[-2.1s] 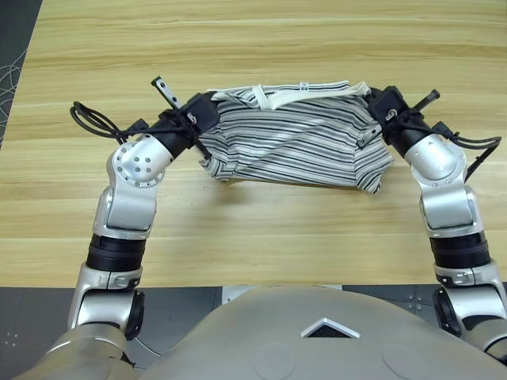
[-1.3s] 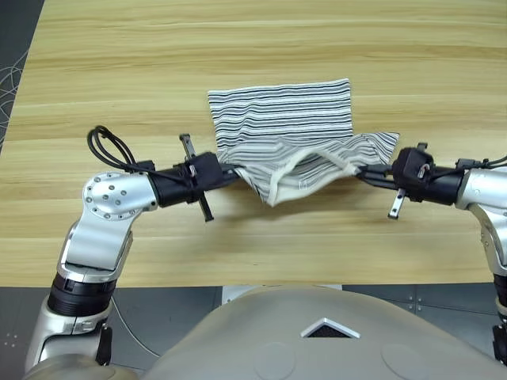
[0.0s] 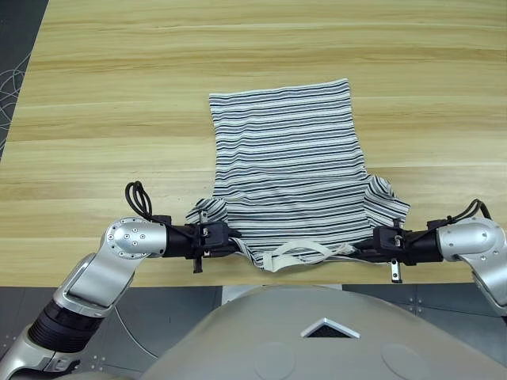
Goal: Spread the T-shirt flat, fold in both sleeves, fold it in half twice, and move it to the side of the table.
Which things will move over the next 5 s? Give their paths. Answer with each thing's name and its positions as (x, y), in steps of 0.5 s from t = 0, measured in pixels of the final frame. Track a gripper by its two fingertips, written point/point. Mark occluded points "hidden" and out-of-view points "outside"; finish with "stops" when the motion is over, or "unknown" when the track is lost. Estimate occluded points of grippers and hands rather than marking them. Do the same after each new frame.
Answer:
black and white striped T-shirt: (294, 181) (294, 184) (294, 188) (294, 188) (294, 187) (292, 174) (290, 130) (292, 126) (293, 127) stops
left gripper: (242, 234)/(242, 249) (250, 233)/(249, 266) (239, 196)/(247, 226) (230, 144)/(247, 167) (236, 139)/(255, 156) (233, 135)/(249, 151) (231, 93)/(248, 102) (228, 94)/(250, 108) (205, 126)/(230, 140) (183, 178)/(205, 177) (188, 174)/(205, 162)
right gripper: (353, 245)/(349, 256) (349, 241)/(352, 264) (359, 202)/(356, 225) (355, 143)/(343, 161) (346, 128)/(332, 145) (344, 126)/(331, 141) (354, 91)/(340, 99) (366, 85)/(348, 96) (391, 115)/(370, 126) (430, 145)/(407, 148) (459, 100)/(431, 101)

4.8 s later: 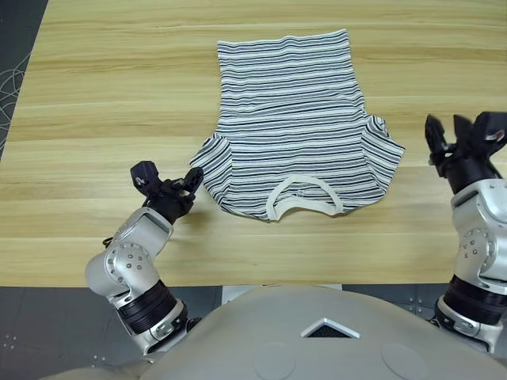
left gripper: (183, 180)/(200, 169) (195, 166)/(211, 153) (199, 171)/(212, 162) (200, 169)/(204, 165) (207, 160)/(211, 160) (230, 160)/(234, 162) (252, 163)/(255, 165) (244, 158)/(252, 162) (221, 148)/(238, 154) (197, 138)/(225, 145) (182, 132)/(216, 140)
right gripper: (455, 116)/(429, 116) (465, 78)/(433, 79) (453, 78)/(424, 78) (453, 78)/(424, 78) (451, 79)/(422, 79) (449, 80)/(420, 80) (446, 80)/(417, 81) (440, 91)/(413, 92) (432, 119)/(408, 120) (423, 148)/(404, 147) (413, 163)/(396, 161)

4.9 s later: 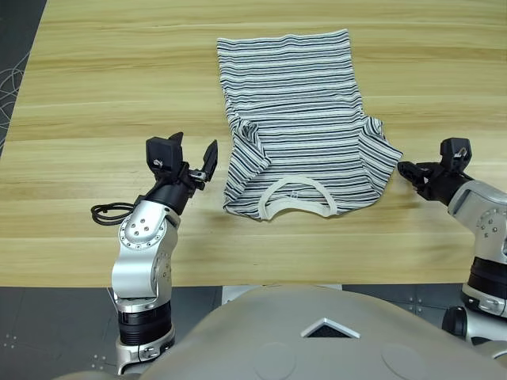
black and white striped T-shirt: (299, 127) (299, 127) (299, 127) (298, 127) (295, 127) (293, 127) (292, 127) (292, 127) (292, 127) (293, 128) (293, 136)
left gripper: (182, 132)/(216, 140) (182, 131)/(217, 140) (182, 129)/(217, 138) (182, 126)/(218, 136) (186, 126)/(222, 135) (187, 124)/(223, 135) (193, 133)/(226, 142) (216, 178)/(237, 177) (219, 188)/(239, 187) (233, 194)/(248, 194) (240, 208)/(244, 206)
right gripper: (416, 165)/(398, 165) (402, 154)/(387, 149) (396, 153)/(389, 148) (384, 148)/(380, 144) (357, 150)/(352, 145) (347, 151)/(333, 153) (355, 153)/(332, 158) (398, 161)/(378, 157) (378, 179)/(360, 177) (362, 188)/(348, 187) (358, 198)/(354, 196)

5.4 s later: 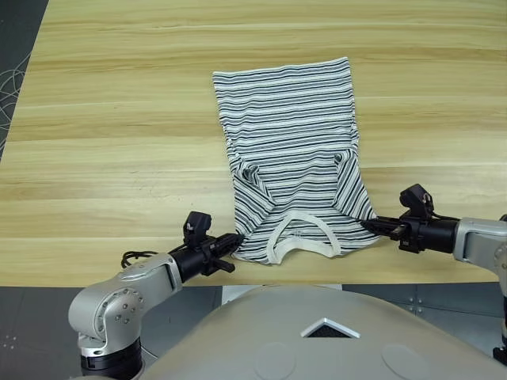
black and white striped T-shirt: (294, 162) (287, 157) (287, 129) (286, 110) (285, 95) (286, 88) (287, 83) stops
left gripper: (239, 238)/(243, 236) (213, 211)/(216, 207) (219, 148)/(222, 145) (219, 109)/(222, 106) (215, 86)/(219, 83) (217, 62)/(221, 59) (219, 38)/(224, 35) (222, 47)/(233, 40) (189, 9)/(207, 7) (227, 62)/(247, 69) (235, 97)/(256, 103)
right gripper: (364, 224)/(360, 222) (353, 194)/(349, 192) (352, 144)/(349, 141) (350, 112)/(347, 108) (347, 91)/(344, 87) (348, 80)/(346, 76) (351, 72)/(349, 67) (356, 59)/(345, 50) outside (315, 101)/(304, 117) (321, 99)/(308, 111)

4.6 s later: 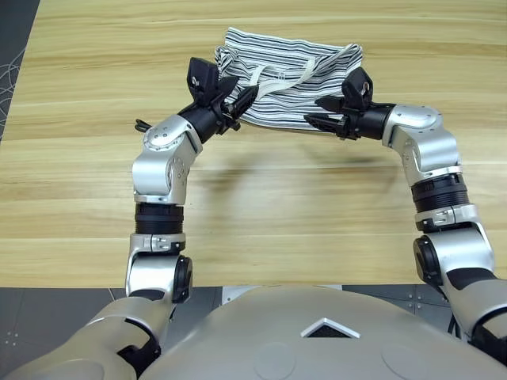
black and white striped T-shirt: (287, 82) (287, 82) (294, 97) (306, 120) (314, 140) (316, 147) (315, 147) (315, 147) (306, 149) (302, 150) (308, 152)
left gripper: (238, 78)/(258, 86) (234, 101)/(255, 107) (250, 102)/(269, 116) (284, 153)/(297, 172) (311, 173)/(321, 192) (318, 154)/(327, 172) (319, 140)/(325, 158) (320, 126)/(323, 144) (311, 42)/(315, 71) (275, 53)/(276, 86) (274, 60)/(277, 95)
right gripper: (315, 101)/(304, 117) (323, 99)/(309, 110) (327, 113)/(315, 127) (336, 135)/(327, 152) (340, 154)/(333, 174) (335, 161)/(330, 181) (330, 162)/(325, 182) (325, 162)/(321, 182) (312, 166)/(309, 186) (305, 168)/(303, 189) (318, 169)/(315, 190)

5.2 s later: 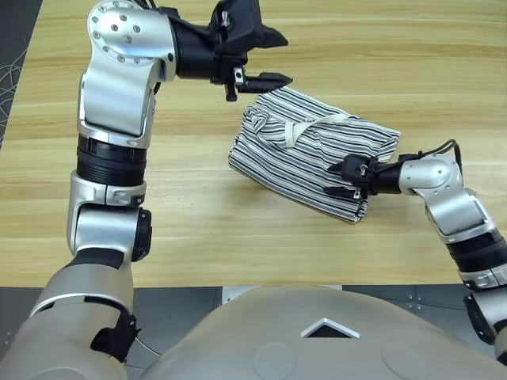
black and white striped T-shirt: (312, 154) (319, 153) (319, 153) (319, 153) (314, 149) (322, 187) (329, 210) (330, 217) (328, 217) (329, 215) (335, 208)
left gripper: (288, 43)/(293, 80) (264, 132)/(267, 158) (286, 116)/(289, 146) (266, 44)/(281, 76) (269, 42)/(284, 74) (272, 43)/(287, 75) (295, 155)/(299, 184) (297, 218)/(295, 243) (289, 219)/(287, 243) (288, 209)/(285, 232) (292, 181)/(292, 202)
right gripper: (327, 169)/(323, 189) (402, 139)/(393, 160) (347, 79)/(326, 97) (349, 130)/(338, 147) (327, 154)/(319, 169) (332, 194)/(329, 211) (339, 217)/(339, 234) (339, 224)/(339, 241) stops

